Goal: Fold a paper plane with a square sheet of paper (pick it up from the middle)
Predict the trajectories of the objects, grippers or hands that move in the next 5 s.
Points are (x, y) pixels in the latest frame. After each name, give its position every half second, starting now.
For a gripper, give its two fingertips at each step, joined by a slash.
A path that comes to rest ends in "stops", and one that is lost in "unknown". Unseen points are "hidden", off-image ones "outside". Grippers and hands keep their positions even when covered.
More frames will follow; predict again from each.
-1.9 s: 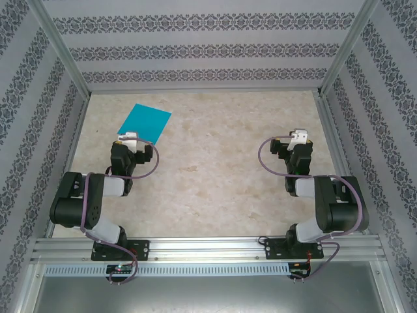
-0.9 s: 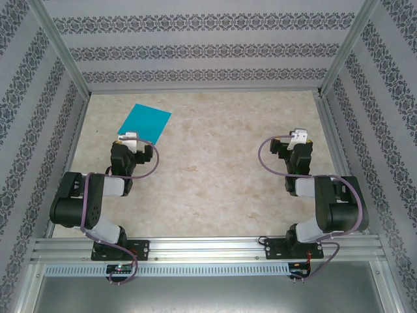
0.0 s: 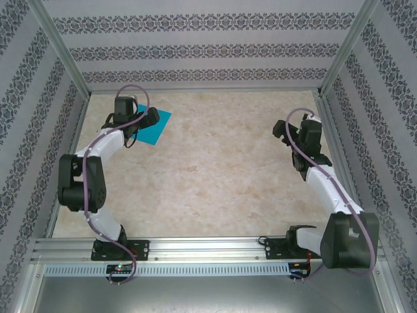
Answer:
teal paper sheet: (145, 123) (145, 123) (147, 125) (182, 149) (197, 161) (200, 162) (204, 164) (223, 173) stops
robot's left gripper: (135, 122)/(154, 115) (143, 129)/(160, 120) (147, 136)/(163, 128) (182, 163)/(200, 159) (194, 167)/(214, 162) (152, 159)/(169, 145) (147, 165)/(164, 151) stops
robot's right gripper: (280, 124)/(299, 135) (262, 130)/(279, 141) (256, 131)/(273, 141) (258, 134)/(275, 145) (246, 139)/(264, 147) (189, 147)/(208, 147) (195, 161)/(213, 160) (215, 178)/(236, 175) (208, 169)/(229, 167) (210, 174)/(232, 172) (210, 175)/(230, 173)

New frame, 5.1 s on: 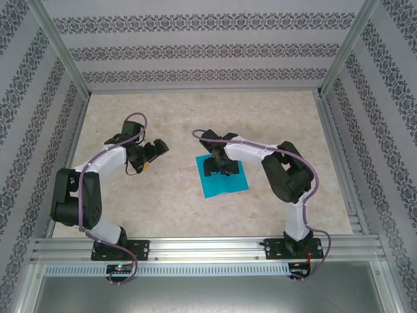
teal paper sheet: (222, 173) (212, 171) (190, 166) (194, 167) (198, 168) (203, 168) stops
robot's left gripper: (149, 166)/(165, 152) (149, 166)/(165, 152) (152, 165)/(169, 152) (160, 163)/(176, 151) (164, 164)/(180, 153) (172, 161)/(182, 153) (179, 160)/(184, 157) (187, 160)/(189, 159) stops
robot's right gripper: (211, 174)/(230, 173) (207, 173)/(215, 174) (186, 166)/(192, 168) (197, 167)/(209, 170) (201, 167)/(213, 169) (200, 168)/(214, 169) stops

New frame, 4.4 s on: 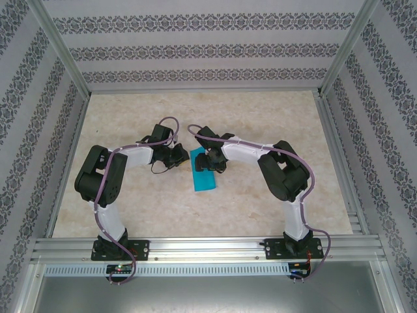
robot's right gripper: (201, 170)/(215, 170) (201, 170)/(215, 170) (201, 170)/(215, 170) (201, 170)/(215, 170) (202, 167)/(219, 168) (202, 167)/(215, 168) (206, 169)/(216, 170) (205, 167)/(216, 168) (202, 156)/(205, 156) (200, 164)/(201, 164) (205, 163)/(206, 164)

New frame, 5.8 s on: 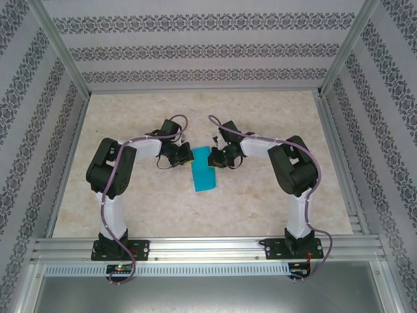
robot's right gripper: (210, 165)/(211, 166) (201, 153)/(202, 154) (207, 156)/(208, 157) (205, 147)/(206, 148) (204, 149)/(204, 150) (218, 142)/(219, 143) (207, 164)/(208, 164) (208, 169)/(209, 169) (209, 172)/(211, 173) (209, 182)/(211, 183) (211, 186)/(213, 186)

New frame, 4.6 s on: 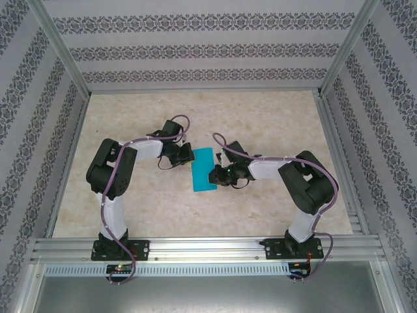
teal paper sheet: (204, 170) (204, 170) (204, 170) (204, 170) (204, 170) (200, 169) (192, 165) (190, 162) stops
robot's left gripper: (192, 162)/(193, 162) (192, 163)/(192, 163) (192, 163)/(193, 162) (193, 163)/(193, 162) (193, 163)/(193, 162) (193, 161)/(195, 160) (162, 156)/(168, 152) (173, 171)/(176, 170) (191, 173)/(191, 173) stops
robot's right gripper: (209, 182)/(211, 183) (212, 187)/(214, 188) (206, 167)/(207, 167) (203, 172)/(205, 172) (210, 184)/(211, 185) (206, 187)/(208, 188) (185, 178)/(187, 179) (194, 158)/(195, 158) (194, 164)/(194, 164) (194, 168)/(194, 168) (194, 168)/(194, 168)

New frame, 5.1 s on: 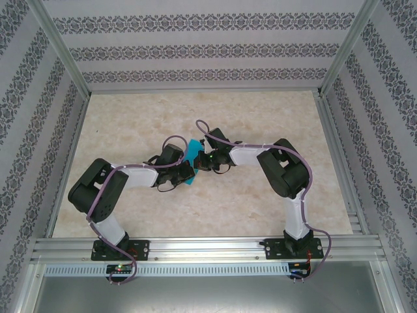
robot's left gripper: (193, 175)/(193, 175) (192, 176)/(192, 176) (192, 176)/(192, 176) (192, 177)/(192, 177) (192, 177)/(192, 177) (198, 172)/(198, 172) (198, 174)/(198, 174) (196, 181)/(196, 181) (192, 186)/(192, 186) (178, 172)/(181, 171) (154, 171)/(163, 164)
robot's right gripper: (194, 168)/(194, 168) (195, 165)/(195, 165) (200, 155)/(200, 155) (211, 142)/(211, 142) (199, 158)/(199, 158) (199, 161)/(199, 161) (199, 161)/(199, 161) (199, 162)/(199, 162) (199, 162)/(199, 162) (197, 159)/(197, 159) (177, 171)/(177, 171)

